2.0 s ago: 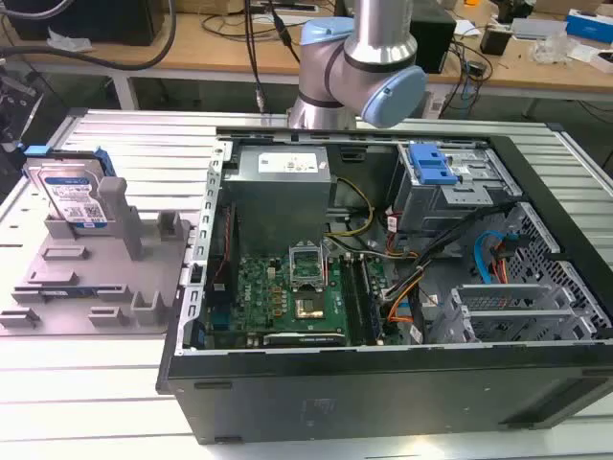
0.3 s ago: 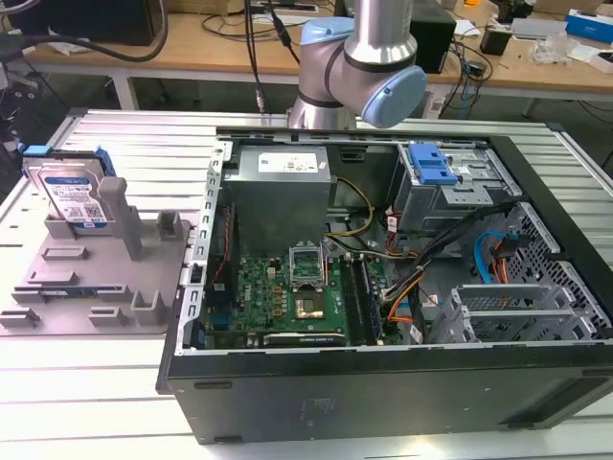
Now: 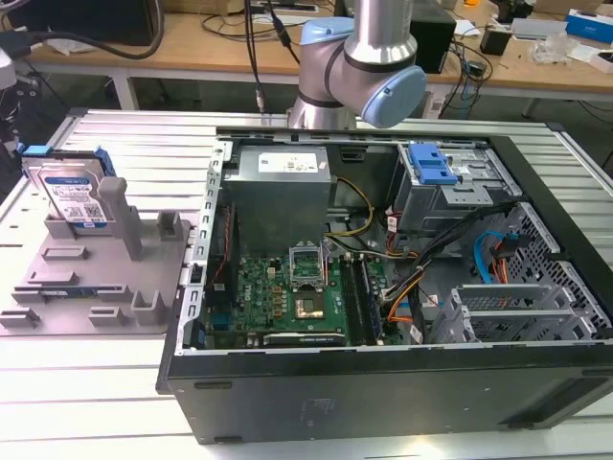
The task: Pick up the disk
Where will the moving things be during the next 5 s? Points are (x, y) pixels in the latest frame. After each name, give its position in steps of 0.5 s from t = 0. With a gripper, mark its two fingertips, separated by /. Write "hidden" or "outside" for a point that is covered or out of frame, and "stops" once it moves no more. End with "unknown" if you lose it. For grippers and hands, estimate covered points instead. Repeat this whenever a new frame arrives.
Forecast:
robot gripper: (24, 167)/(9, 170) (28, 165)/(11, 166) (30, 164)/(12, 163) (32, 163)/(13, 160) (31, 162)/(15, 158) (30, 162)/(16, 156) (28, 162)/(17, 154) (26, 162)/(19, 152) (23, 162)/(20, 149) stops

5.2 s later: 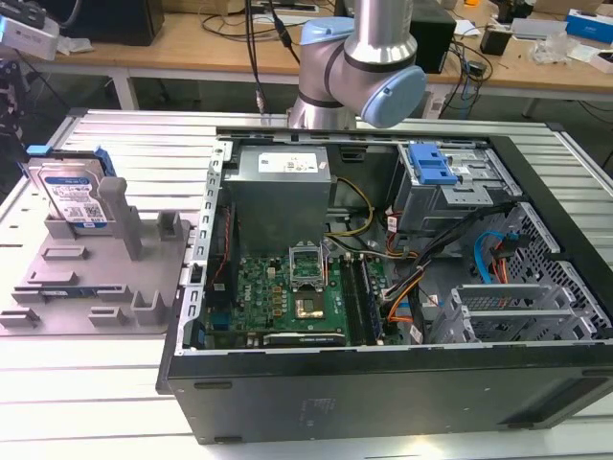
robot gripper: (19, 160)/(23, 146) (20, 158)/(25, 143) (22, 157)/(27, 141) (23, 155)/(30, 139) (24, 155)/(31, 138) (26, 154)/(33, 138) (27, 154)/(35, 137) (27, 153)/(36, 136) (25, 149)/(34, 132) stops

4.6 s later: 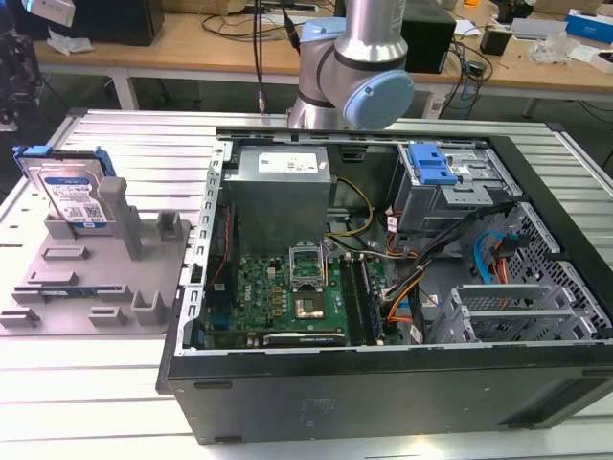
robot gripper: (23, 144)/(32, 127) (24, 147)/(33, 131) (25, 150)/(33, 134) (26, 154)/(34, 137) (28, 158)/(37, 142) (30, 162)/(39, 146) (32, 165)/(40, 149) (33, 166)/(41, 150) (34, 167)/(42, 151) stops

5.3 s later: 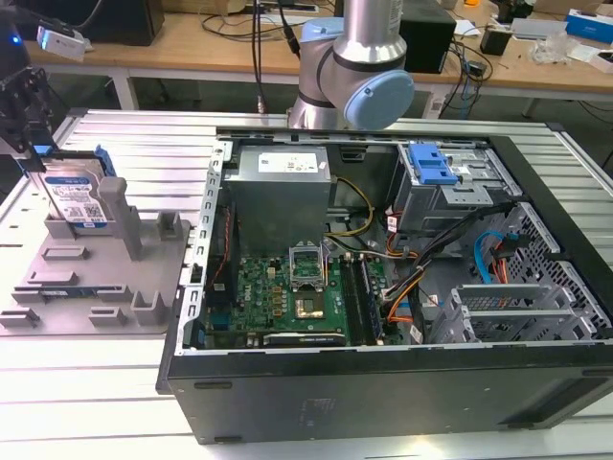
robot gripper: (36, 172)/(44, 155) (37, 173)/(45, 157) (39, 175)/(46, 159) (40, 177)/(47, 161) (41, 179)/(48, 163) (41, 181)/(49, 164) (42, 181)/(49, 165) stops

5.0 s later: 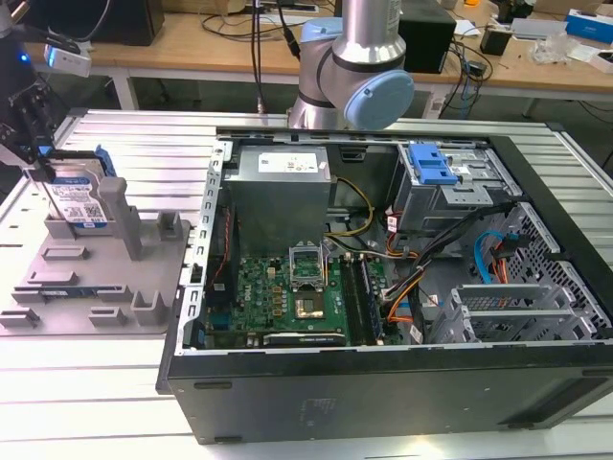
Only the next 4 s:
hard disk in blue caddy: (77, 193) (74, 188) (72, 184) (66, 171) (59, 156) (51, 139) (42, 121) (34, 102) (25, 83)
robot gripper: (45, 180)/(49, 170) (42, 175)/(46, 165) (40, 171)/(44, 160) (32, 155)/(36, 145) (22, 137)/(27, 127) (12, 117)/(16, 106) (1, 95)/(5, 84) outside outside

